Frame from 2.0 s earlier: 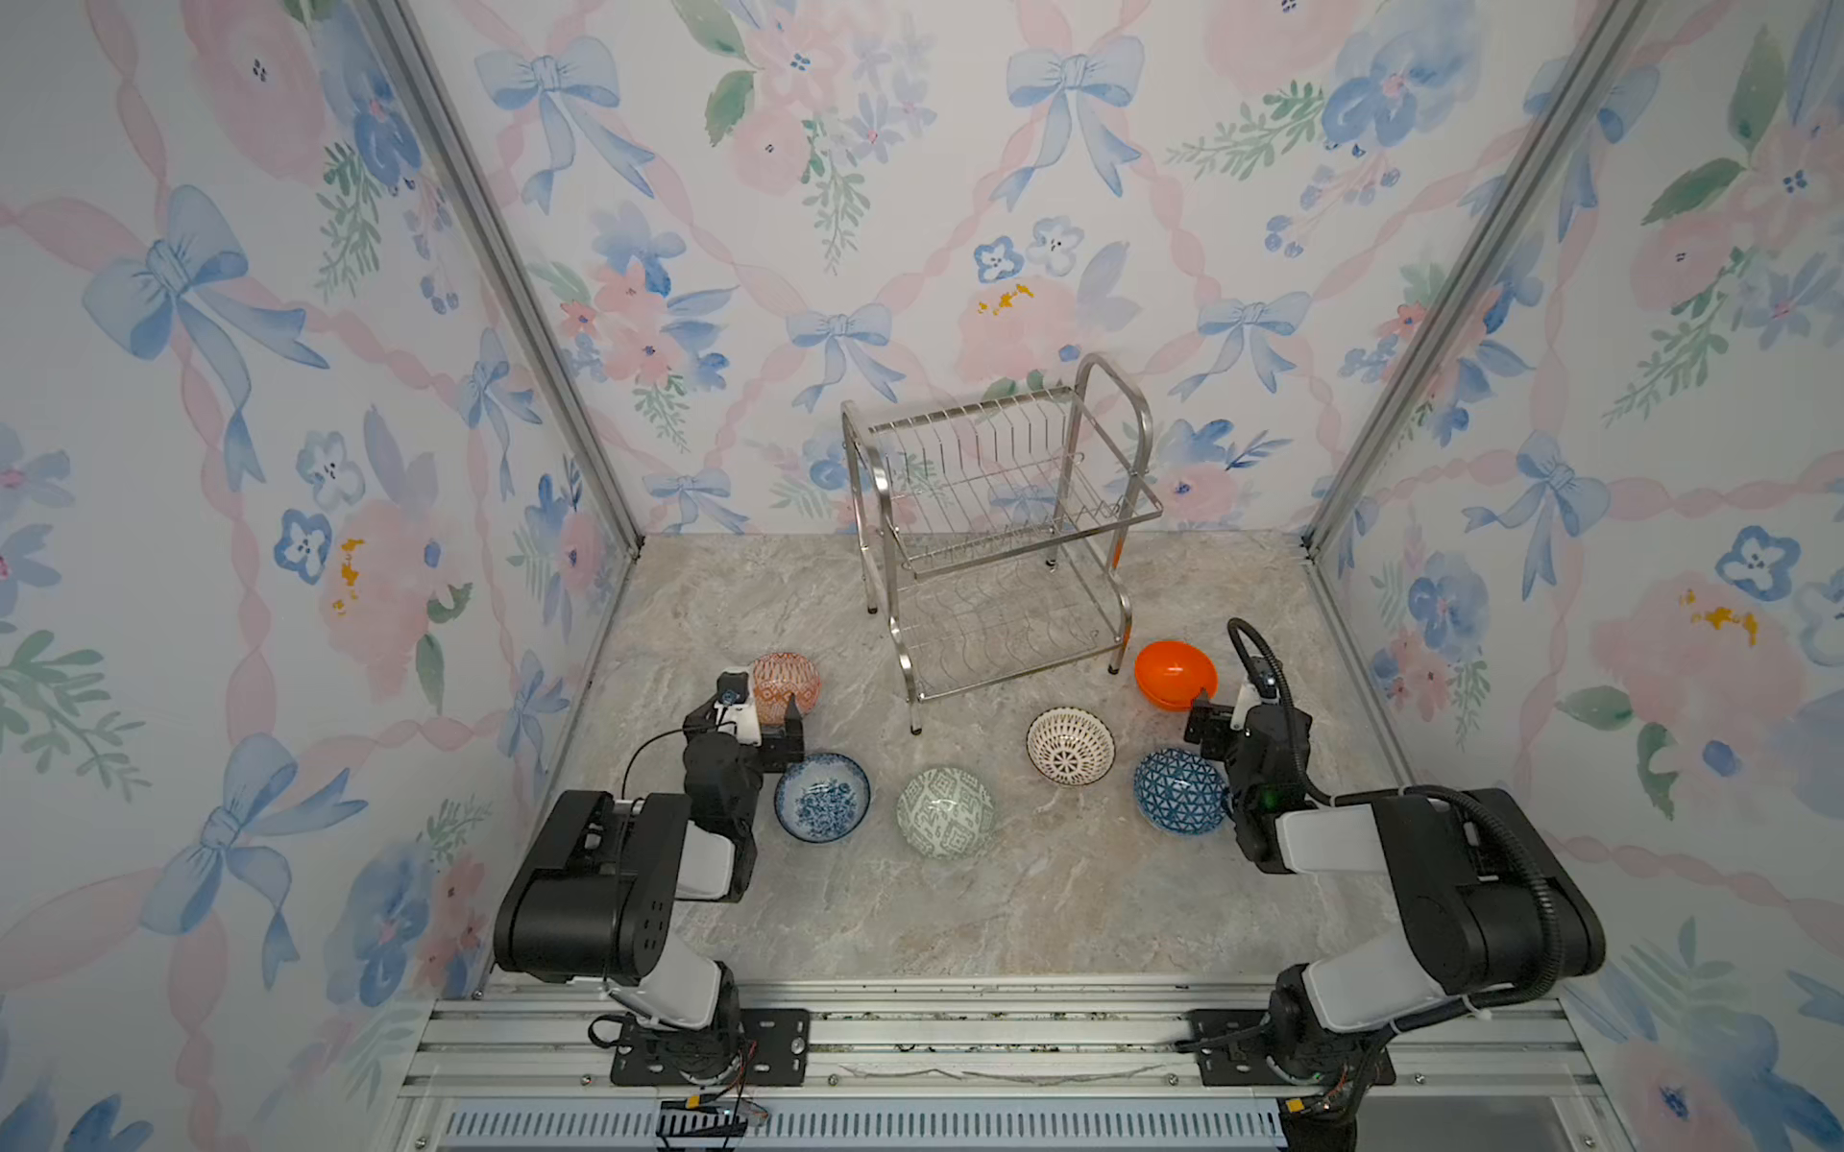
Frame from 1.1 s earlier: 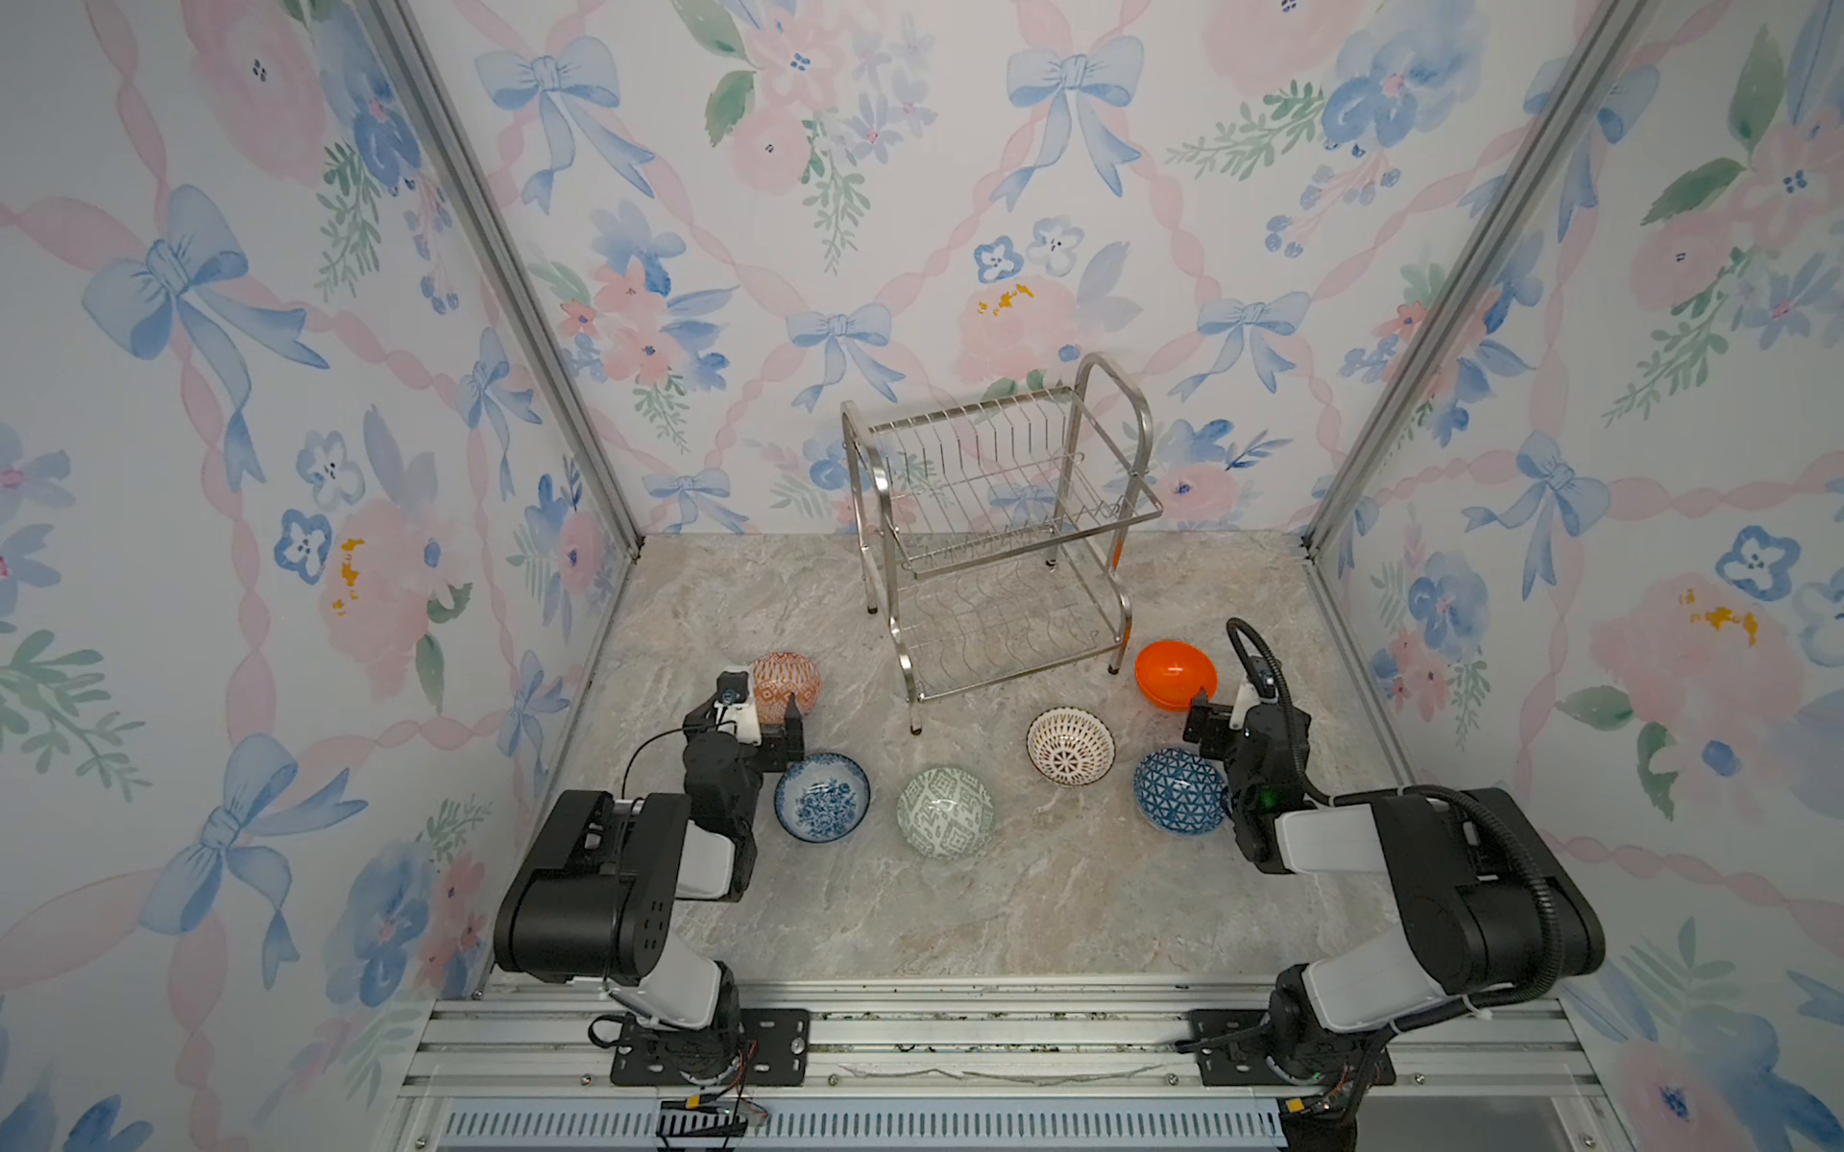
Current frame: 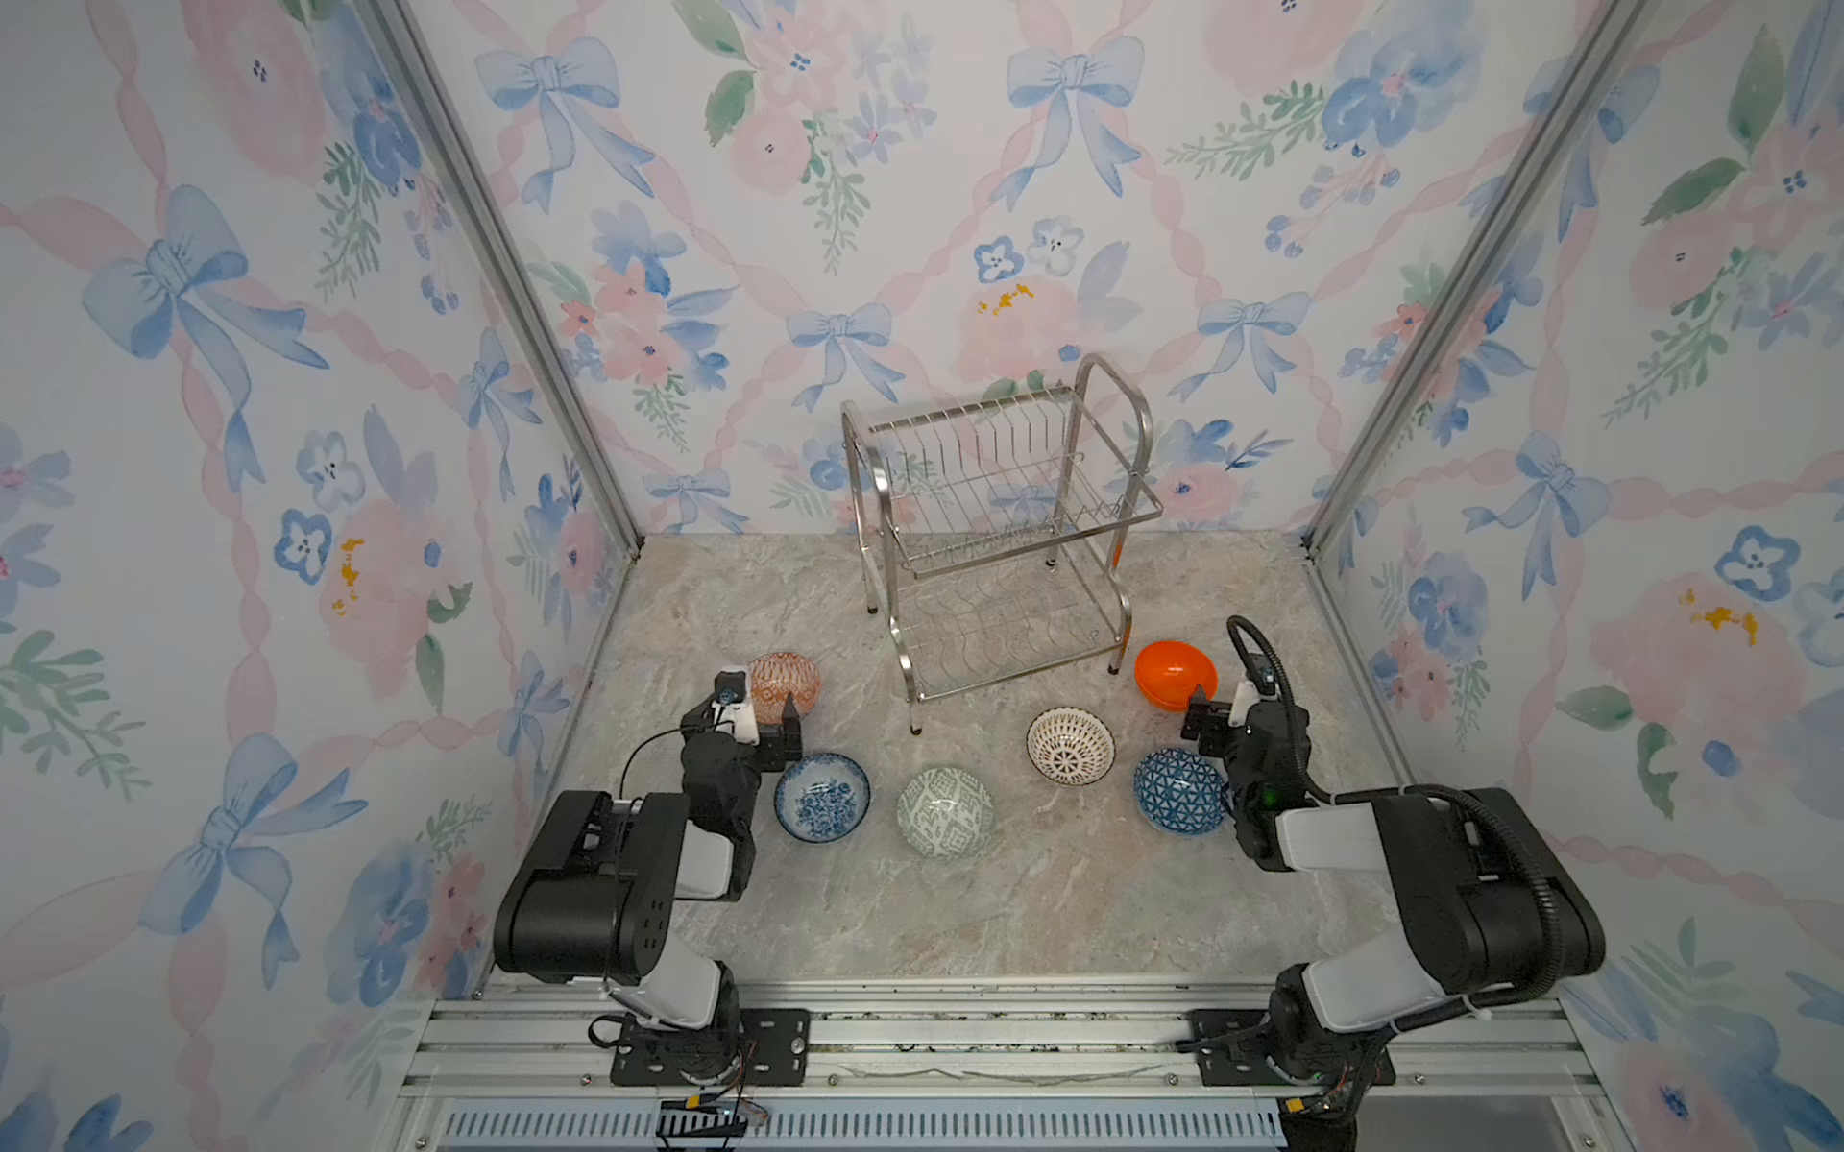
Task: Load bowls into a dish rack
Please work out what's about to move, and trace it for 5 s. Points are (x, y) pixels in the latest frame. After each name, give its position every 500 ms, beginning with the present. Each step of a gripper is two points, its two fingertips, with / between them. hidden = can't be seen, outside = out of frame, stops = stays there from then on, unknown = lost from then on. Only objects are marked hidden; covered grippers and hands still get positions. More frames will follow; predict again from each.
robot's left gripper: (721, 696)/(793, 698) (693, 682)/(768, 674) (679, 681)/(753, 650) (705, 717)/(775, 686) (708, 739)/(769, 699) (727, 724)/(765, 698) (746, 713)/(751, 709) (750, 710)/(752, 708) (756, 701)/(759, 699) stops
robot's right gripper: (1199, 689)/(1270, 698) (1191, 683)/(1264, 689) (1246, 664)/(1322, 689) (1167, 685)/(1244, 696) (1142, 704)/(1218, 708) (1139, 704)/(1214, 708) (1140, 703)/(1214, 707) (1138, 703)/(1212, 708) (1128, 683)/(1197, 693) (1051, 663)/(1111, 674) (1014, 659)/(1055, 670)

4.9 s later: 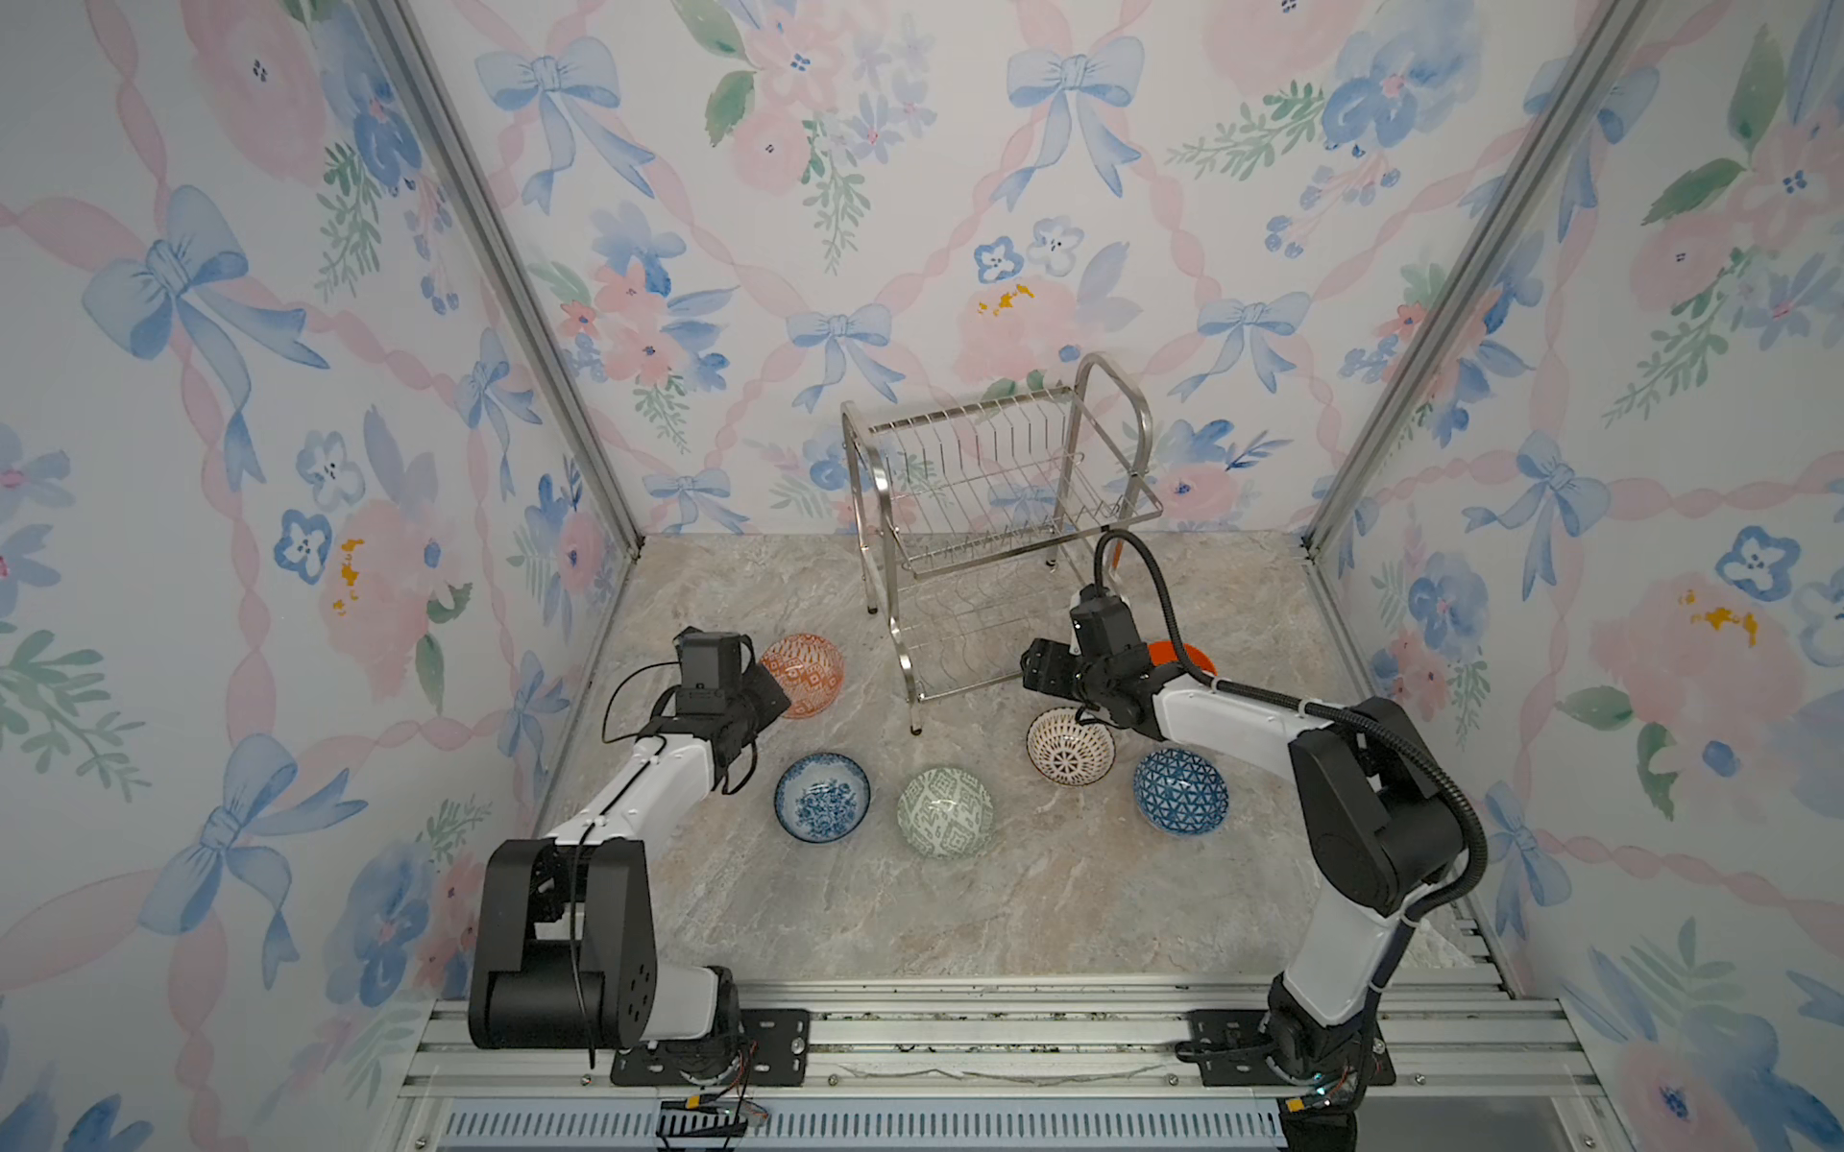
metal dish rack: (997, 536) (951, 527) (936, 533) (931, 536) (931, 536) (935, 537) (944, 539) stops
red patterned bowl: (801, 674) (792, 671) (784, 673) (779, 674) (778, 676) (777, 677) (775, 677) (775, 677) (778, 675) (824, 686) (901, 702)
robot's left gripper: (766, 696)/(768, 695) (759, 694)/(761, 692) (746, 699)/(749, 697) (744, 699)/(746, 697) (745, 699)/(747, 698) (742, 702)/(744, 700) (742, 702)/(744, 701) (741, 702)/(743, 701) (746, 697)/(748, 695) (776, 702)/(778, 700) (870, 715)/(872, 714)
robot's right gripper: (1020, 660)/(1065, 671) (976, 653)/(1009, 666) (934, 664)/(981, 686) (1038, 622)/(1107, 627) (1033, 639)/(1091, 632) (1051, 618)/(1083, 619) (1072, 624)/(1084, 626) (1069, 637)/(1079, 640) (1049, 628)/(1098, 642) (980, 646)/(1054, 643) (940, 680)/(1002, 669)

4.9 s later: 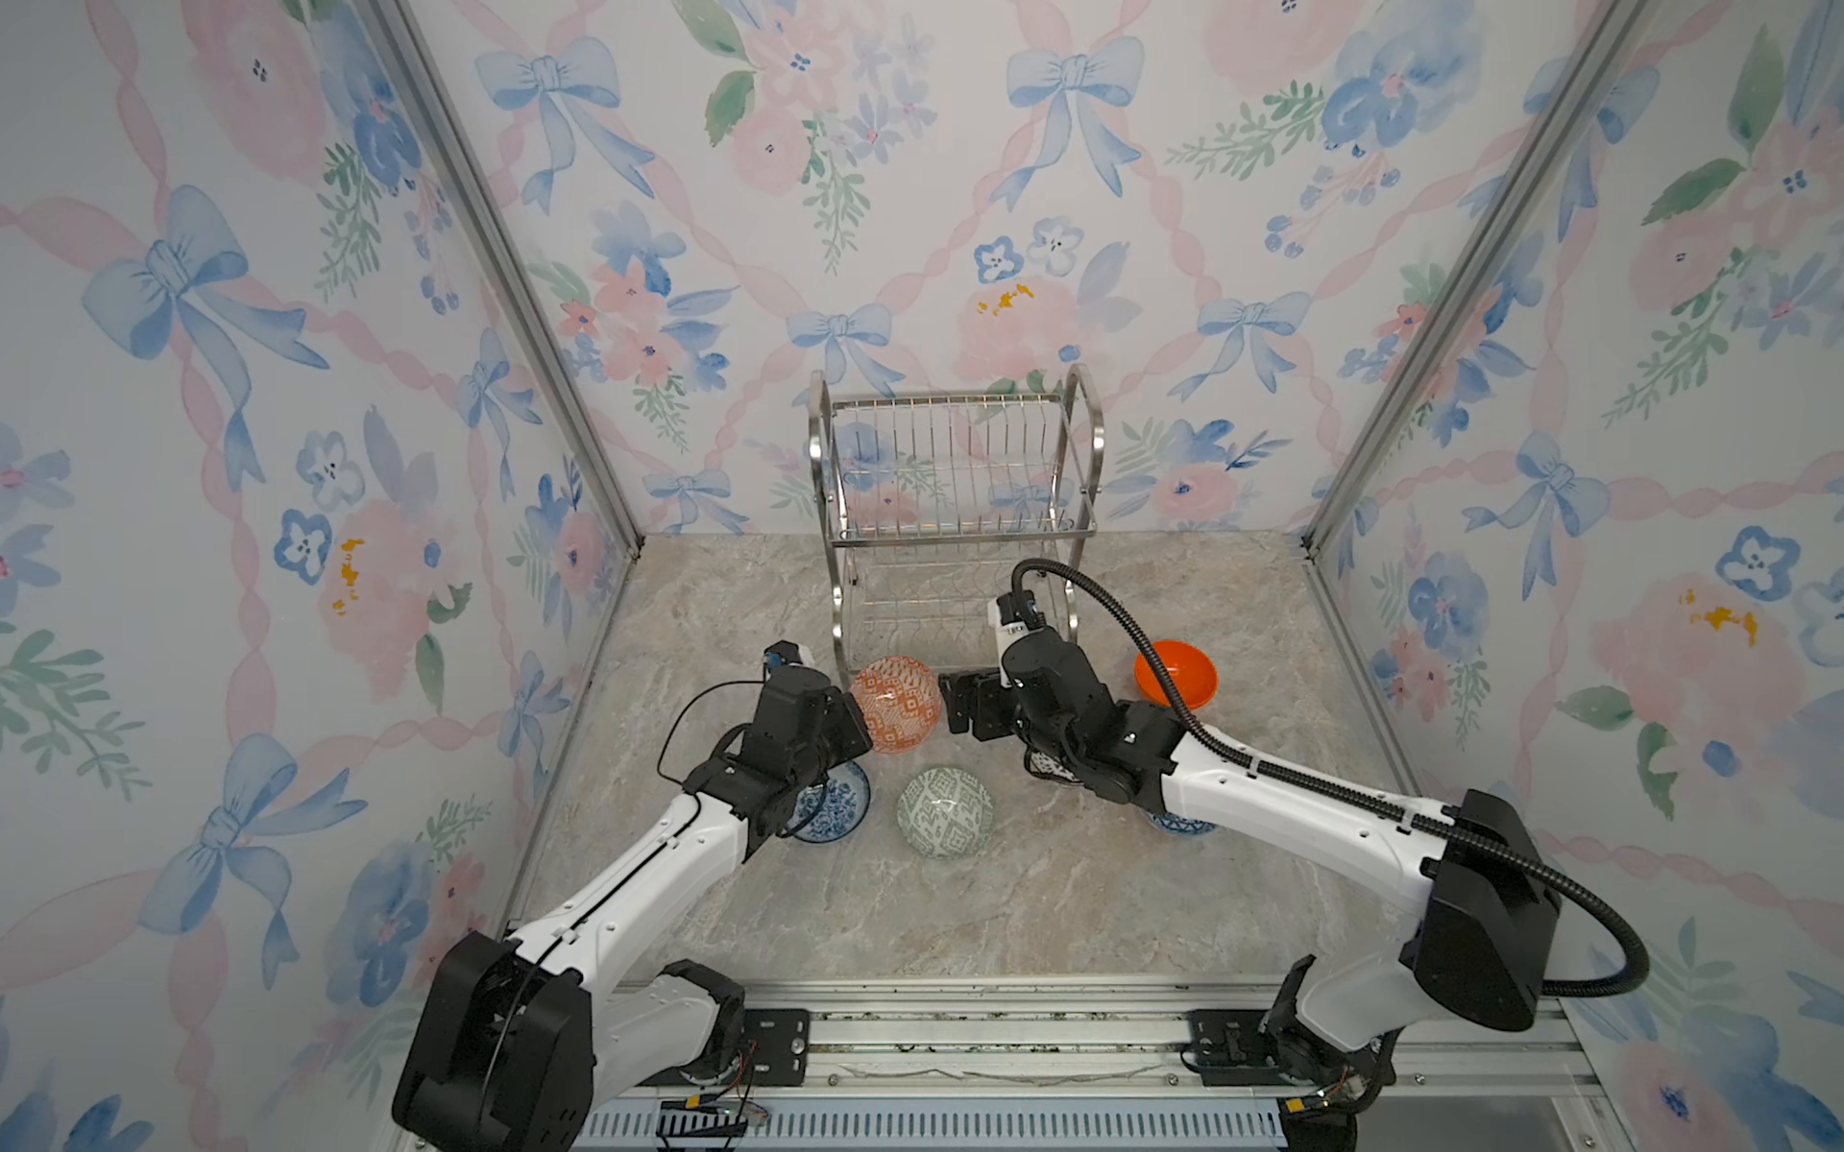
red patterned bowl: (893, 703) (933, 699) (968, 701) (1052, 697) (1268, 706) (1239, 746) stops
robot's left gripper: (857, 715)/(859, 714) (907, 694)/(910, 693) (925, 704)/(928, 704) (905, 697)/(969, 677) (896, 695)/(962, 677) (842, 720)/(904, 696) (826, 727)/(885, 699) (841, 728)/(900, 701) (861, 732)/(918, 708) stops
robot's right gripper: (940, 680)/(1004, 669) (962, 696)/(1003, 690) (1005, 691)/(1009, 691) (1061, 703)/(1064, 703) (1303, 732)/(1305, 734) (1278, 773)/(1280, 775) (1265, 762)/(1284, 777) (1206, 678)/(1281, 706) (1021, 740)/(1086, 720) (1019, 761)/(1058, 746) (1026, 763)/(1040, 757)

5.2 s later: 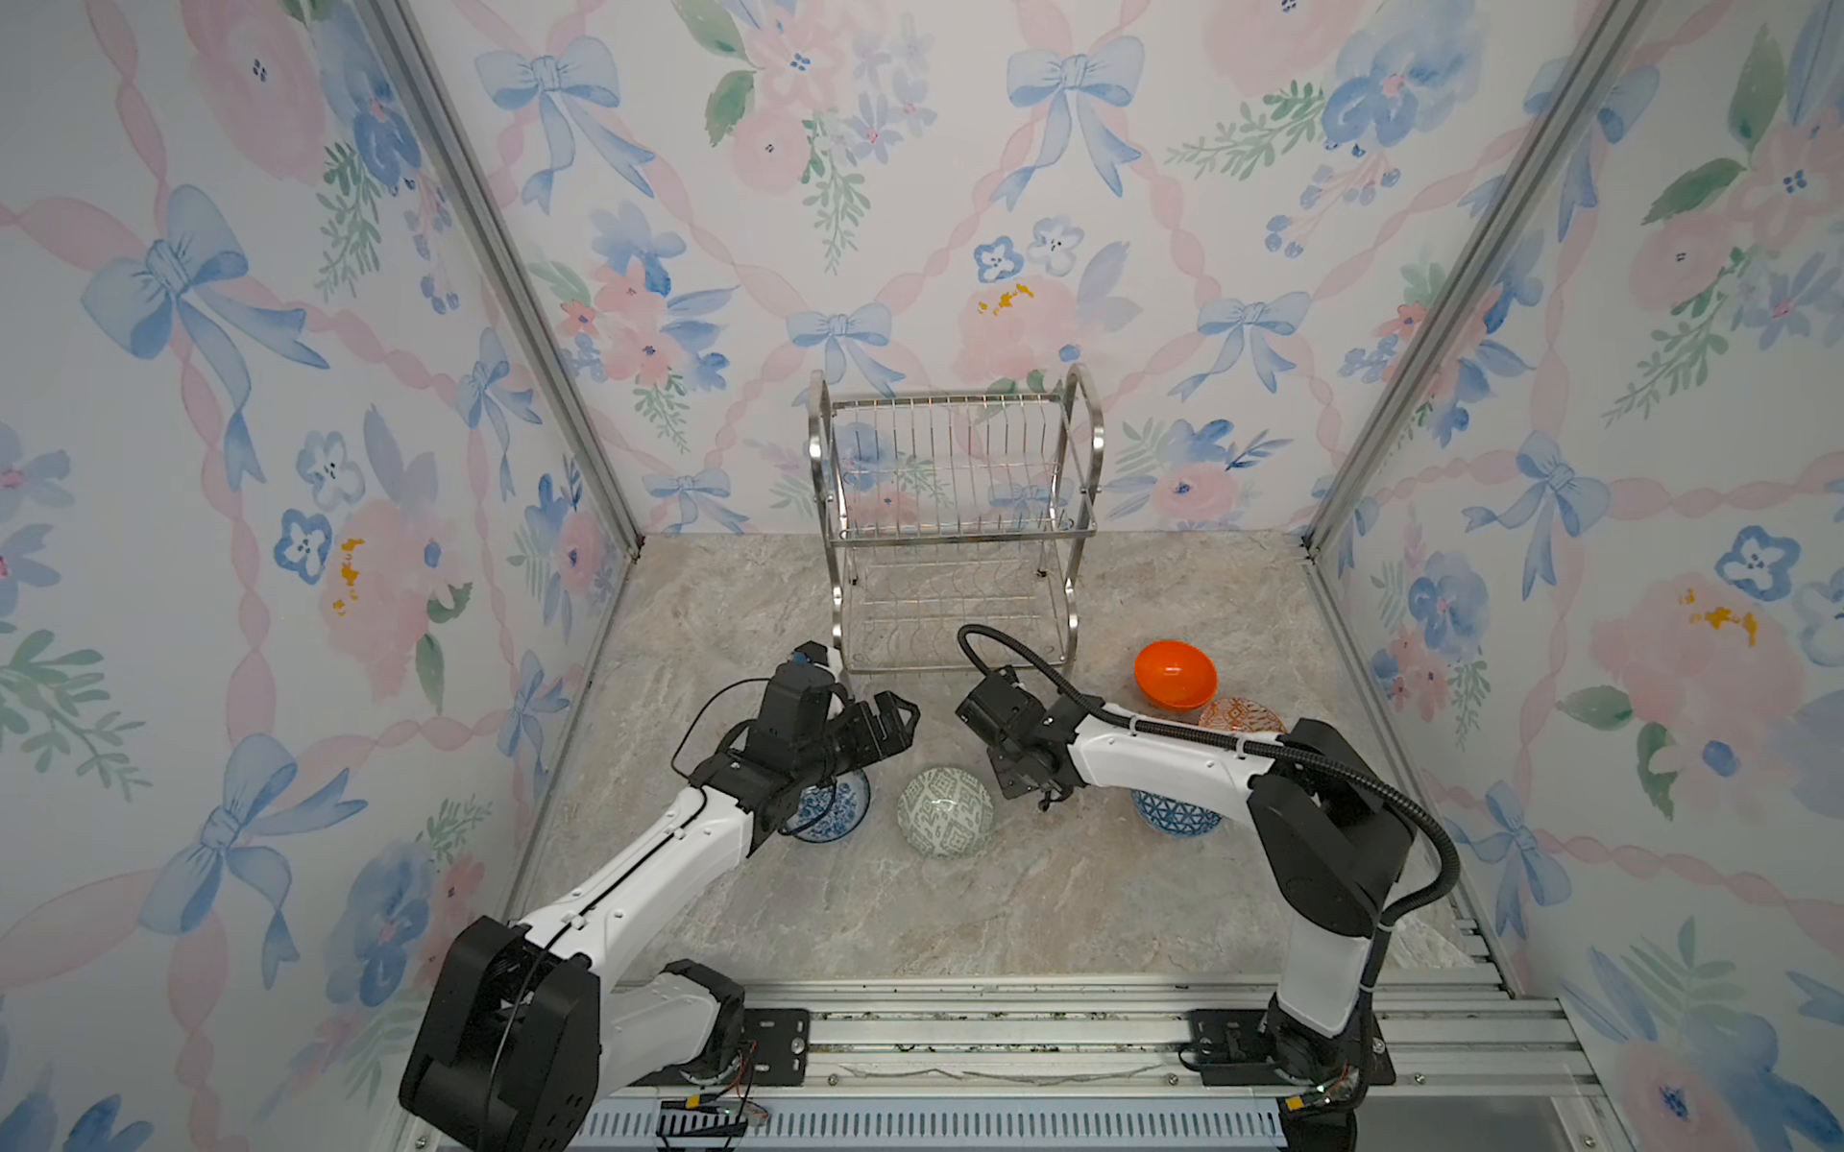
white bowl with brown lattice pattern: hidden hidden (1000, 694) (966, 678) (924, 658) (899, 637) (892, 619) (884, 601) (878, 583) (872, 572) (868, 567)
robot's left gripper: (860, 737)/(917, 712) (851, 729)/(907, 704) (842, 713)/(895, 685) (839, 712)/(891, 683) (832, 708)/(883, 679) (832, 710)/(883, 680) (825, 705)/(877, 674) (812, 683)/(861, 649) (822, 669)/(867, 635) (823, 656)/(867, 622) (824, 650)/(868, 617)
robot's right gripper: (1027, 761)/(1033, 759) (1015, 741)/(1018, 740) (988, 708)/(991, 707) (910, 688)/(912, 688) (905, 658)/(906, 659) (896, 625)/(897, 625) (893, 611)/(894, 611) (880, 590)/(881, 591) (875, 575)/(876, 575) (869, 562)/(870, 563) (865, 554)/(866, 555)

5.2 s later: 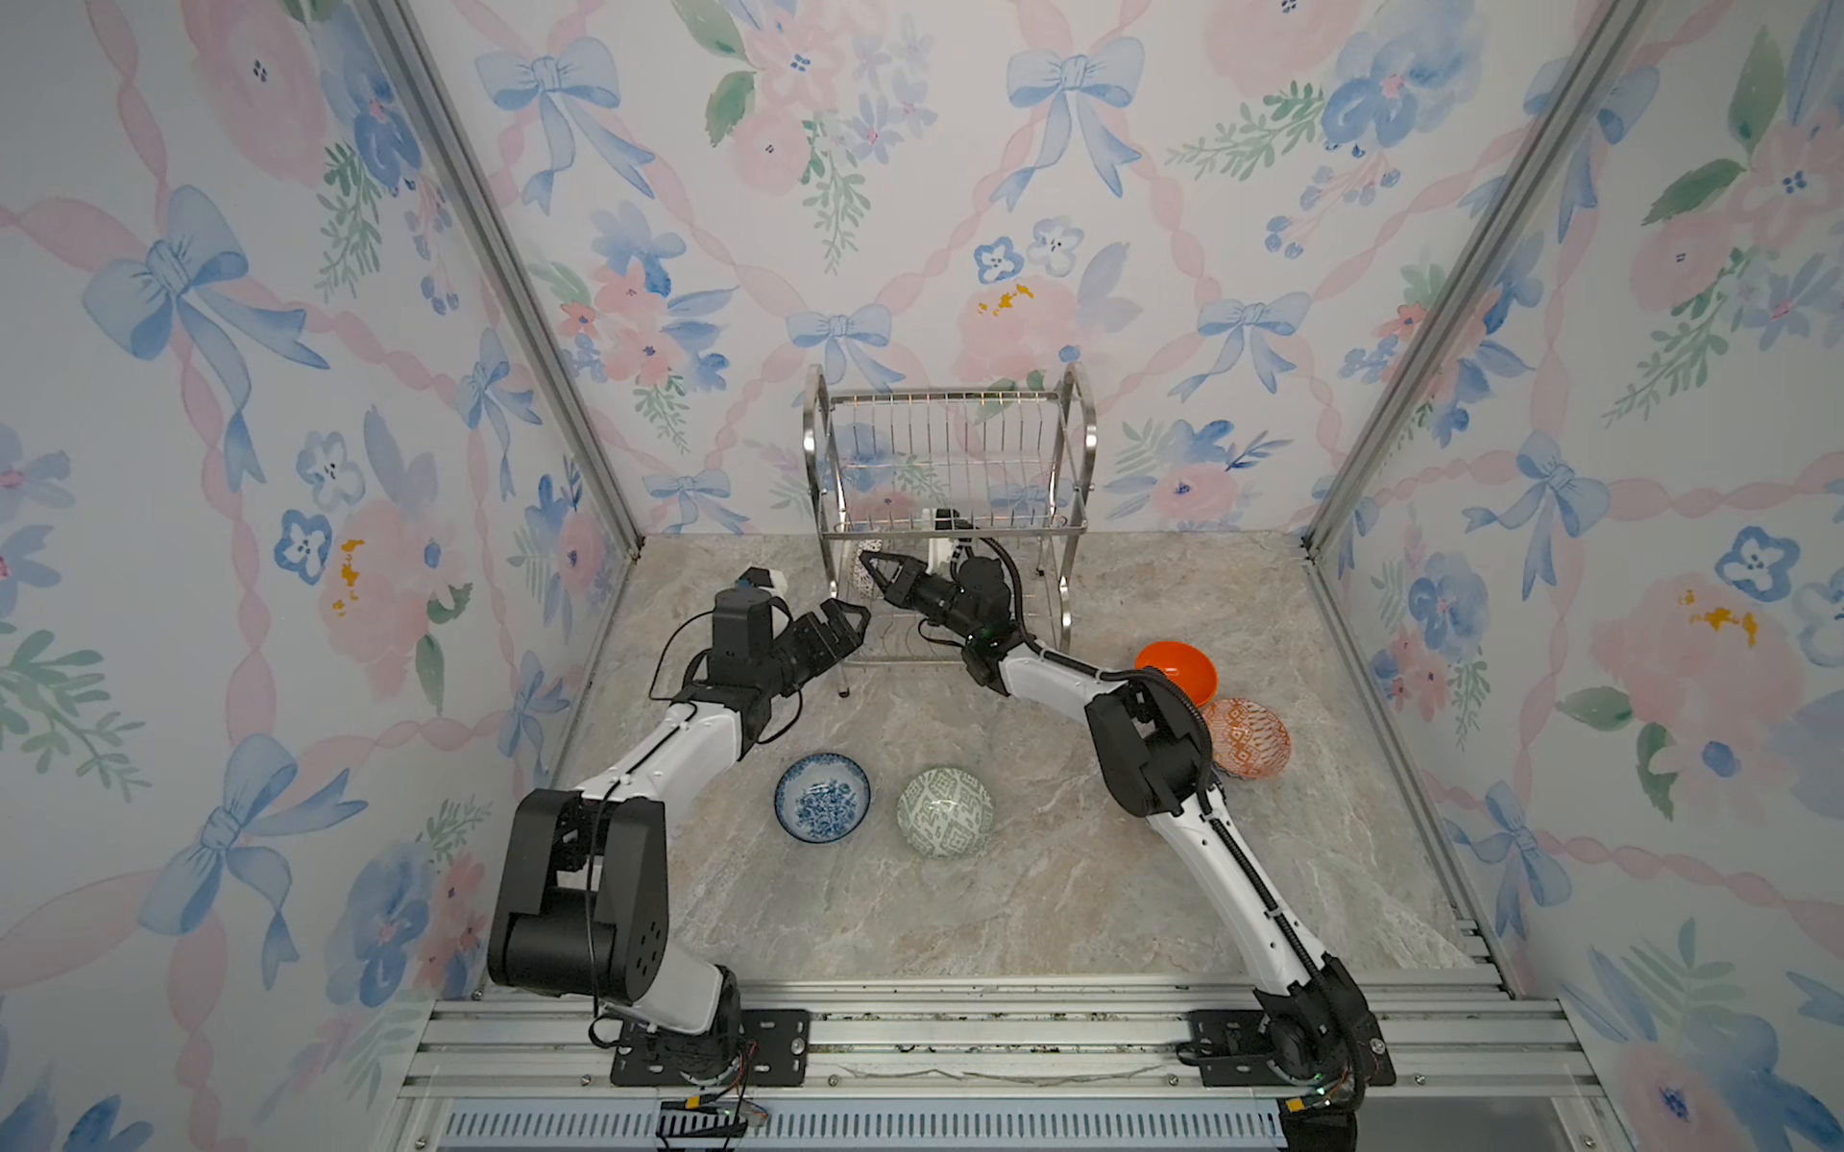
robot's left gripper: (823, 647)/(867, 613) (822, 647)/(866, 614) (822, 647)/(866, 614) (822, 647)/(866, 614) (822, 647)/(866, 614) (823, 648)/(867, 614) (822, 648)/(866, 615) (818, 656)/(863, 622) (809, 674)/(856, 638) (795, 739)/(846, 702) (778, 778)/(837, 743)
robot's right gripper: (863, 553)/(864, 553) (865, 549)/(866, 549) (864, 548)/(866, 548) (870, 554)/(873, 555) (871, 558)/(874, 558) (873, 564)/(879, 565) (877, 562)/(888, 564) (879, 570)/(895, 572) (868, 604)/(894, 606) (833, 656)/(877, 639) (890, 686)/(952, 663)

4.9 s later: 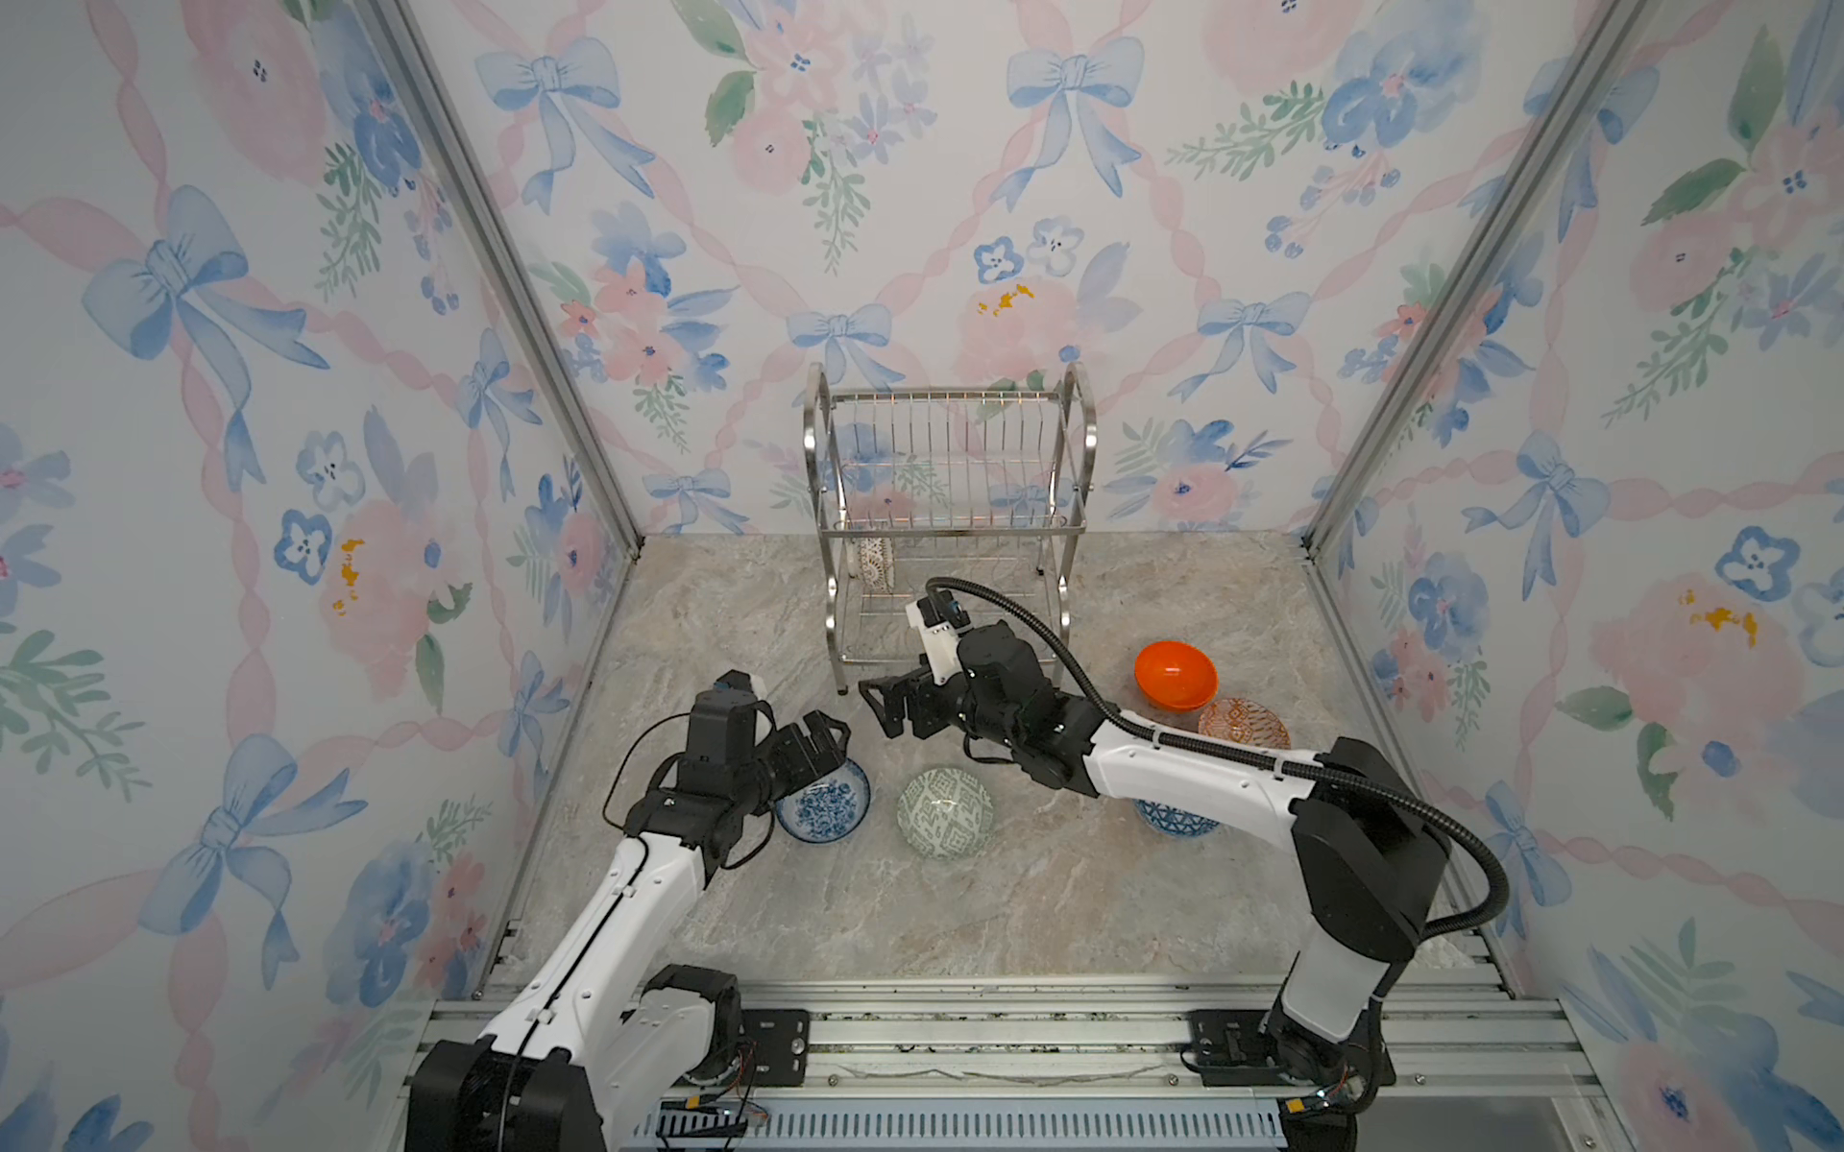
blue and white floral bowl: (821, 798) (821, 798) (821, 798) (842, 791) (866, 762) (899, 732) (904, 732) (902, 734) (902, 734) hidden hidden
robot's left gripper: (791, 764)/(846, 730) (757, 799)/(821, 763) (778, 814)/(813, 795) (798, 805)/(806, 801) (822, 779)/(825, 778) (863, 740)/(868, 738) (861, 731)/(875, 724) (839, 725)/(869, 709) (781, 735)/(833, 693) (773, 759)/(818, 713) (772, 759)/(816, 713)
robot's right gripper: (862, 686)/(919, 660) (920, 693)/(984, 670) (933, 713)/(999, 687) (949, 710)/(1014, 688) (945, 713)/(1010, 691) (938, 720)/(1001, 697) (933, 728)/(995, 704) (925, 737)/(986, 710) (859, 768)/(918, 726) (847, 773)/(889, 740) (853, 768)/(874, 751)

